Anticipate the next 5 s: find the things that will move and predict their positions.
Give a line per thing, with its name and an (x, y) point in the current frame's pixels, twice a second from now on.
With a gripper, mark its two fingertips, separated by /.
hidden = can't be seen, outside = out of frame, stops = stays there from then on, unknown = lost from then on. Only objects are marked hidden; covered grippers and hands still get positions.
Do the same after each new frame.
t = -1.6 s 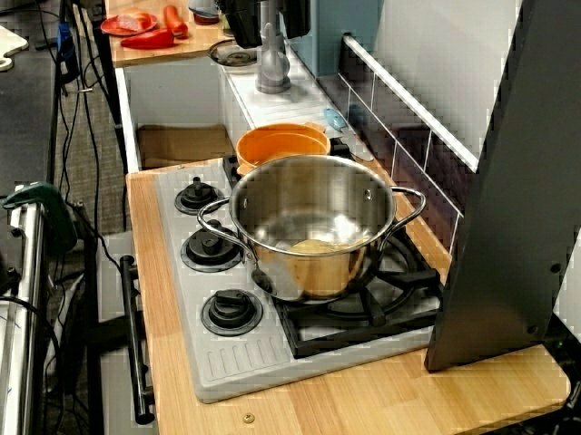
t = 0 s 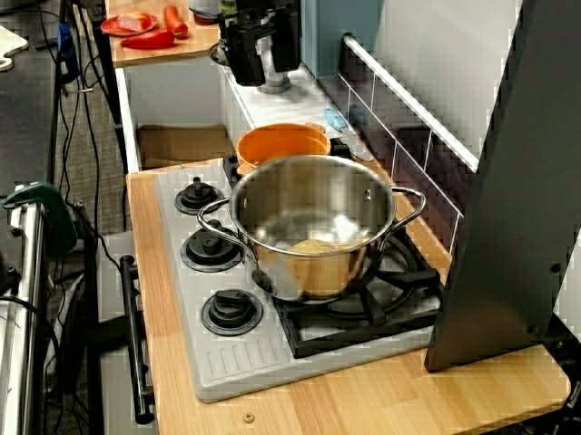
orange plastic pot: (282, 154) (282, 154) (282, 154) (282, 154) (282, 154) (282, 154) (284, 155) (282, 155) (278, 146) (277, 127) (277, 120)
black robot gripper: (251, 83)/(287, 69) (245, 99)/(268, 80) (251, 106)/(259, 83) (246, 112)/(245, 88) (251, 120)/(247, 95) (263, 132)/(255, 108) (271, 156)/(261, 132) (275, 160)/(269, 144) (274, 147)/(271, 138) (275, 125)/(273, 117) (285, 117)/(285, 111)

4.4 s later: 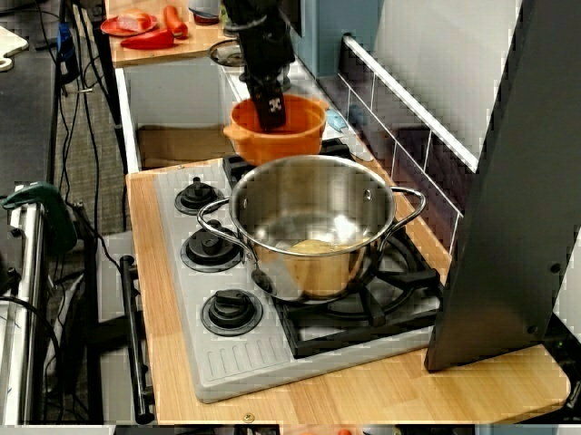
orange plastic pot: (277, 130) (277, 119) (277, 121) (280, 125) (295, 140) (309, 156) (330, 184) (328, 218) stops
large steel pot: (312, 227) (312, 227) (312, 227) (313, 228) (318, 229) (322, 231) (323, 231) (325, 230) (330, 227) stops
black robot gripper: (273, 128)/(271, 120) (283, 117)/(282, 110) (291, 118)/(297, 114) (295, 121)/(301, 119) (310, 135)/(318, 132) (326, 148)/(335, 146) (345, 168)/(357, 167) (341, 189)/(361, 185) (339, 194)/(372, 170) stops

